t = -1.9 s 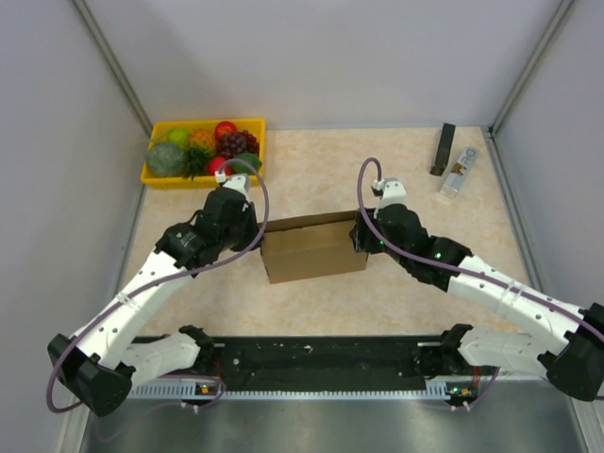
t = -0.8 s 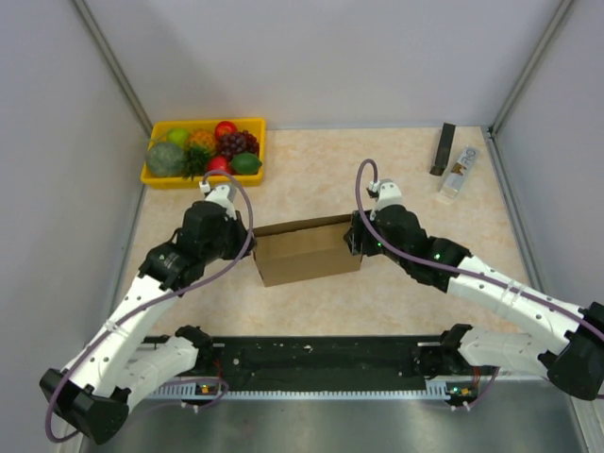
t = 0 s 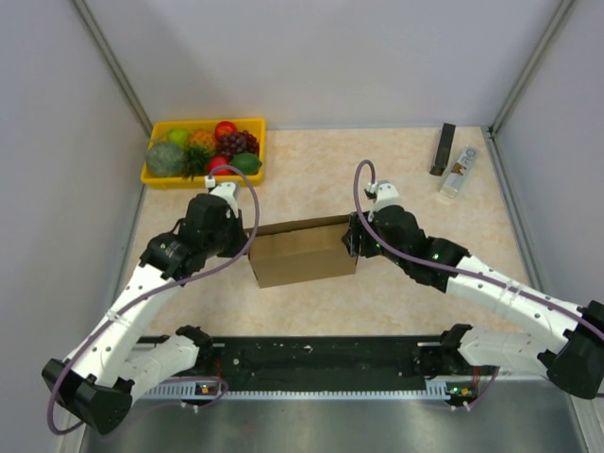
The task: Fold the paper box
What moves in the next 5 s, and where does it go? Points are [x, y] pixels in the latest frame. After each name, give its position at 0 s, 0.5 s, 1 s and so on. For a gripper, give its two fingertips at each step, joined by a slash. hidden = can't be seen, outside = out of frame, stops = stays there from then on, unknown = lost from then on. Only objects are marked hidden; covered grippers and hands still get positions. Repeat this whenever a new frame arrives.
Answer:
brown cardboard box: [302, 251] [302, 253] [303, 252] [304, 254] [305, 257] [304, 258] [305, 259] [305, 261] [305, 261] [310, 261] [314, 261]
robot's left gripper: [246, 243]/[246, 243] [246, 243]/[246, 243] [247, 243]/[247, 243] [248, 243]/[250, 243] [243, 253]/[260, 254] [226, 229]/[238, 229] [250, 219]/[250, 219] [253, 236]/[253, 236] [237, 237]/[239, 237] [245, 262]/[245, 262] [246, 260]/[246, 260]
robot's right gripper: [344, 237]/[361, 234] [346, 234]/[378, 226] [310, 186]/[329, 186] [279, 208]/[285, 209] [280, 216]/[284, 217] [281, 217]/[286, 218] [282, 217]/[287, 218] [282, 218]/[286, 219] [283, 220]/[288, 220] stops

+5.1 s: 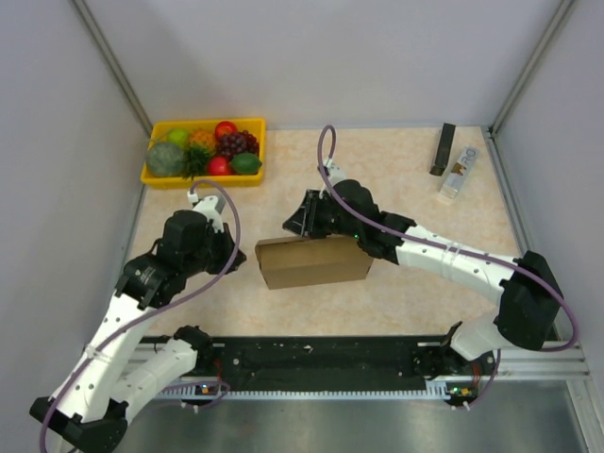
brown cardboard box: [314, 261] [317, 273] [325, 327] [325, 327] [331, 317] [336, 299] [331, 275] [327, 268] [322, 260] stops
robot's left gripper: [245, 257]/[245, 257] [236, 229]/[243, 229] [264, 236]/[274, 235] [263, 305]/[278, 303] [272, 323]/[288, 321] [278, 307]/[296, 304] [287, 291]/[305, 288] [263, 251]/[283, 249] [273, 258]/[288, 258] [275, 262]/[287, 262] [283, 265]/[291, 265]
robot's right gripper: [284, 225]/[289, 224] [289, 237]/[295, 236] [290, 215]/[313, 212] [356, 316]/[379, 311] [358, 328]/[379, 325] [347, 290]/[375, 292] [341, 214]/[370, 212] [375, 260]/[398, 258] [353, 313]/[353, 313] [345, 312]/[345, 312] [339, 313]/[340, 313]

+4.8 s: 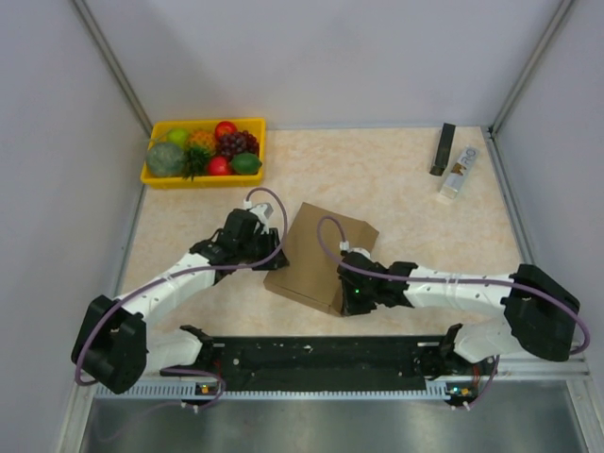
robot's left gripper: [280, 264]/[288, 264] [287, 266]/[294, 266] [283, 268]/[299, 268] [289, 200]/[305, 201] [288, 209]/[302, 211] [295, 212]/[307, 213] [301, 214]/[309, 215] [304, 213]/[312, 214] [301, 209]/[314, 210] [266, 217]/[278, 217] [263, 266]/[268, 266]
robot's right gripper: [342, 312]/[342, 312] [337, 313]/[337, 313] [338, 300]/[339, 300] [394, 241]/[394, 241] [378, 235]/[378, 235] [384, 238]/[385, 238] [372, 243]/[372, 243] [362, 245]/[362, 245] [360, 236]/[361, 236] [367, 272]/[369, 272] [339, 307]/[339, 307]

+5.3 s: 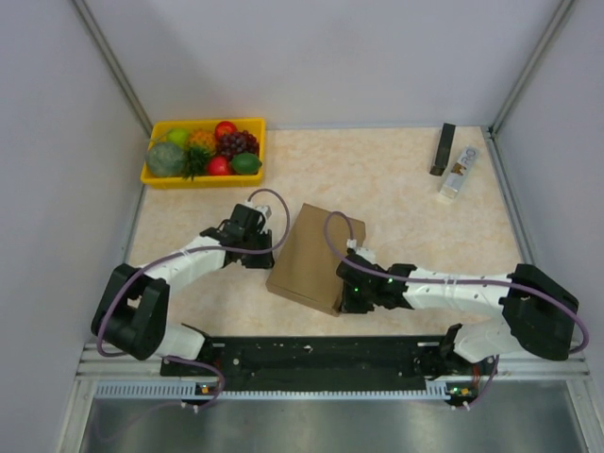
brown cardboard box: [316, 260] [321, 263] [322, 264] [325, 262] [327, 258] [320, 254] [320, 254] [317, 254] [316, 254] [296, 248] [280, 249]
robot's left gripper: [270, 266]/[274, 266] [276, 270]/[280, 270] [276, 271]/[279, 271] [276, 262]/[279, 261] [272, 264]/[286, 264] [260, 261]/[281, 262] [259, 281]/[278, 277] [275, 291]/[289, 280] [284, 289]/[296, 280] [248, 260]/[265, 257] [225, 251]/[244, 251]
robot's right gripper: [340, 309]/[340, 309] [340, 317]/[340, 317] [340, 316]/[340, 316] [327, 314]/[327, 314] [336, 301]/[345, 303] [355, 271]/[380, 271] [359, 234]/[380, 245] [346, 233]/[360, 242] [345, 246]/[364, 253] [317, 246]/[335, 251] [299, 241]/[316, 239]

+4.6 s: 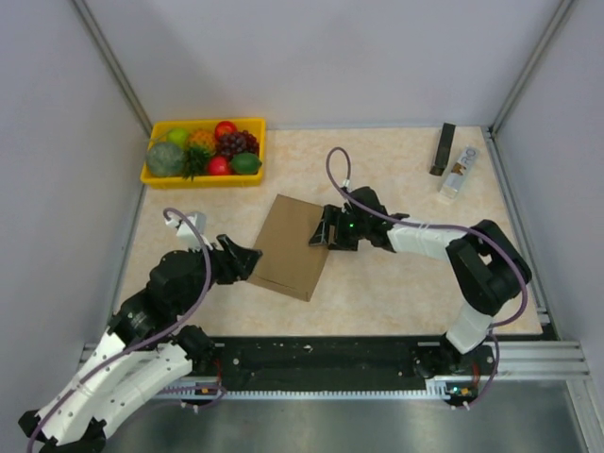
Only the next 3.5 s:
brown cardboard box: [291, 246] [278, 250] [277, 270] [277, 282] [274, 280] [266, 277] stops
robot's left gripper: [242, 253]/[260, 251] [224, 253]/[243, 252] [221, 254]/[241, 253] [221, 254]/[241, 253] [226, 258]/[246, 257] [224, 259]/[244, 259] [223, 259]/[243, 258] [211, 243]/[232, 242]
robot's right gripper: [310, 243]/[329, 247] [297, 243]/[314, 240] [295, 273]/[311, 269] [297, 272]/[315, 276] [301, 272]/[316, 284] [290, 270]/[305, 284] [292, 264]/[318, 269] [380, 249]/[413, 242]

